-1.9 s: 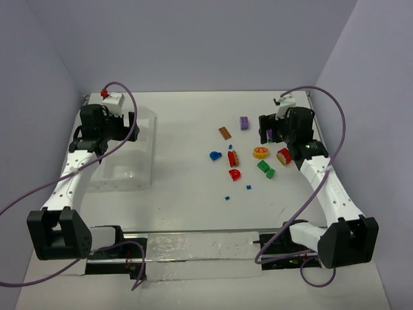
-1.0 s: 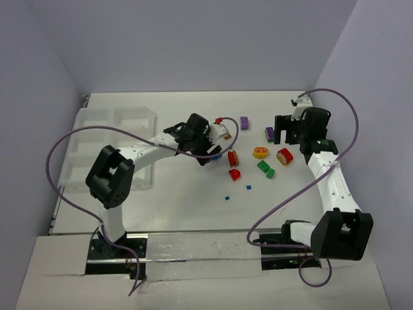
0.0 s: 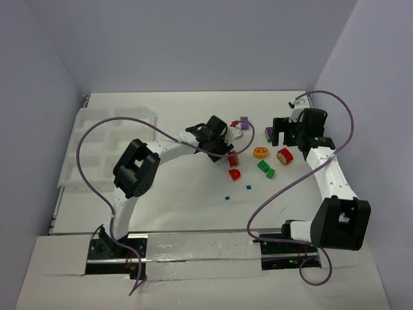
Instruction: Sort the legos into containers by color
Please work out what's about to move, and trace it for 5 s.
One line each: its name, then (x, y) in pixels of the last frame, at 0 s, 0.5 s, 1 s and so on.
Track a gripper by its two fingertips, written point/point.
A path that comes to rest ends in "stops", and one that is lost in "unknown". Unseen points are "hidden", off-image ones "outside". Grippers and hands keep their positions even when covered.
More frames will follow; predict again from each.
rounded blue lego: hidden hidden hidden hidden (99, 112) (98, 118) (101, 124) (101, 124) hidden hidden hidden
robot's left gripper: (216, 151)/(220, 159) (216, 157)/(220, 162) (213, 156)/(215, 158) (121, 98)/(123, 98) (101, 108)/(103, 108) (100, 115)/(103, 115) (98, 116)/(105, 115) (118, 99)/(125, 100) (121, 107)/(128, 107) stops
robot's right gripper: (271, 137)/(292, 136) (271, 139)/(292, 137) (270, 140)/(291, 138) (268, 141)/(287, 139) (267, 142)/(286, 141) (265, 144)/(284, 142) (253, 141)/(272, 136) (232, 134)/(247, 129) (226, 145)/(235, 144) (227, 149)/(235, 149) (230, 148)/(234, 147)

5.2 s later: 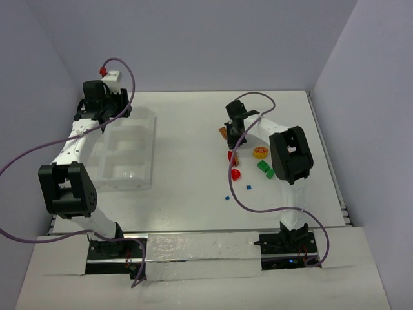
robot's left gripper: (122, 107)/(132, 108) (144, 114)/(153, 117) (179, 135)/(183, 144) (190, 144)/(190, 156) (193, 149)/(194, 159) (194, 145)/(196, 155) (196, 149)/(197, 153) (195, 151)/(196, 154) (145, 124)/(148, 126) (92, 106)/(95, 106) (94, 118)/(98, 118)
robot's right gripper: (231, 148)/(232, 148) (221, 137)/(222, 137) (206, 141)/(206, 141) (197, 155)/(197, 155) (195, 156)/(195, 157) (194, 153)/(194, 153) (194, 151)/(194, 152) (193, 149)/(194, 156) (206, 131)/(208, 140) (219, 134)/(233, 134) (227, 145)/(243, 141)

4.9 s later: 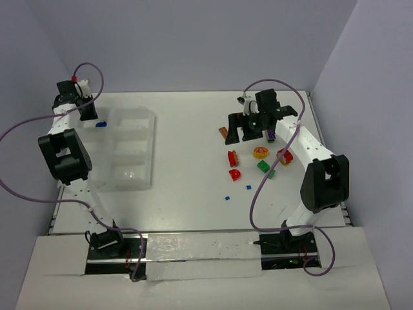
tiny blue lego: (248, 187) (248, 187) (248, 187) (248, 187) (248, 187) (248, 187) hidden (206, 161) (205, 163) (204, 165) (207, 173)
robot's left gripper: (95, 117)/(97, 117) (90, 114)/(98, 113) (111, 103)/(119, 105) (122, 114)/(131, 117) (120, 114)/(130, 116) (120, 113)/(129, 116) (132, 118)/(145, 125) (178, 146)/(180, 158) (202, 153)/(201, 165) (205, 162)/(203, 170) (206, 167)/(206, 167)
robot's right gripper: (226, 143)/(242, 140) (230, 151)/(246, 145) (247, 182)/(254, 174) (244, 188)/(254, 182) (247, 188)/(256, 185) (247, 189)/(251, 188) (229, 168)/(232, 167) (206, 162)/(206, 162) (204, 165)/(204, 165) (203, 168)/(203, 168) (204, 169)/(205, 170)

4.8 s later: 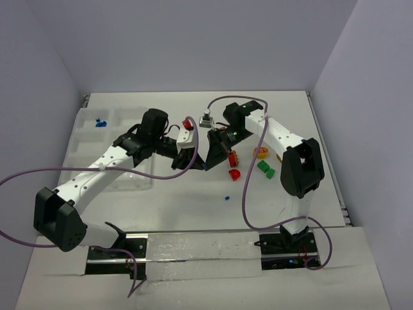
tiny blue lego: (204, 166) (211, 182) (217, 197) (222, 208) hidden hidden hidden hidden hidden hidden hidden
robot's left gripper: (205, 165)/(205, 168) (207, 168)/(207, 168) (205, 167)/(205, 167) (196, 172)/(196, 183) (222, 205)/(220, 214) (223, 208)/(218, 217) (226, 202)/(219, 211) (226, 205)/(221, 211) (220, 208)/(219, 209) (202, 179)/(202, 180) (110, 119)/(111, 119)
robot's right gripper: (204, 168)/(204, 169) (203, 166)/(204, 169) (204, 162)/(205, 166) (220, 157)/(231, 158) (257, 153)/(275, 154) (256, 156)/(274, 157) (258, 158)/(275, 158) (261, 159)/(278, 160) (261, 158)/(278, 159) (260, 152)/(277, 154) (243, 152)/(259, 149)

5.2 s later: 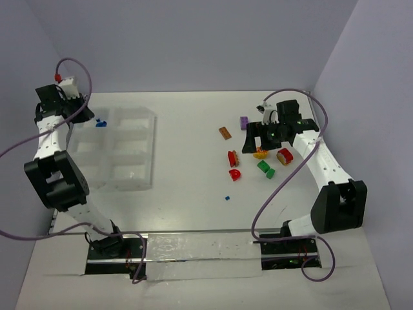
robot's left gripper: (92, 115)/(93, 115) (86, 116)/(87, 116) (87, 118)/(96, 117) (99, 111)/(110, 112) (197, 161)/(203, 170) (224, 188)/(228, 196) (228, 194)/(231, 201) (229, 198)/(230, 199) (207, 176)/(207, 176) (123, 102)/(124, 102) (93, 112)/(93, 112)
robot's right gripper: (243, 151)/(260, 148) (243, 152)/(260, 149) (243, 152)/(260, 150) (243, 152)/(260, 150) (263, 148)/(282, 150) (266, 148)/(285, 151) (267, 148)/(286, 151) (267, 148)/(286, 151) (267, 148)/(285, 151) (257, 145)/(276, 146) (247, 149)/(266, 148)

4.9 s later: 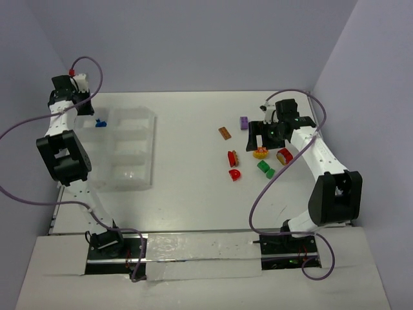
robot's left gripper: (93, 111)/(93, 111) (88, 114)/(96, 114) (91, 113)/(98, 113) (90, 114)/(96, 113) (90, 115)/(96, 115) (95, 115)/(95, 115) (95, 116)/(97, 116) (102, 116)/(103, 116) (108, 115)/(108, 115) (110, 115)/(111, 115) (112, 115)/(115, 115)
robot's right gripper: (247, 149)/(266, 148) (247, 150)/(265, 148) (246, 151)/(265, 149) (228, 144)/(245, 140) (226, 145)/(242, 141) stops

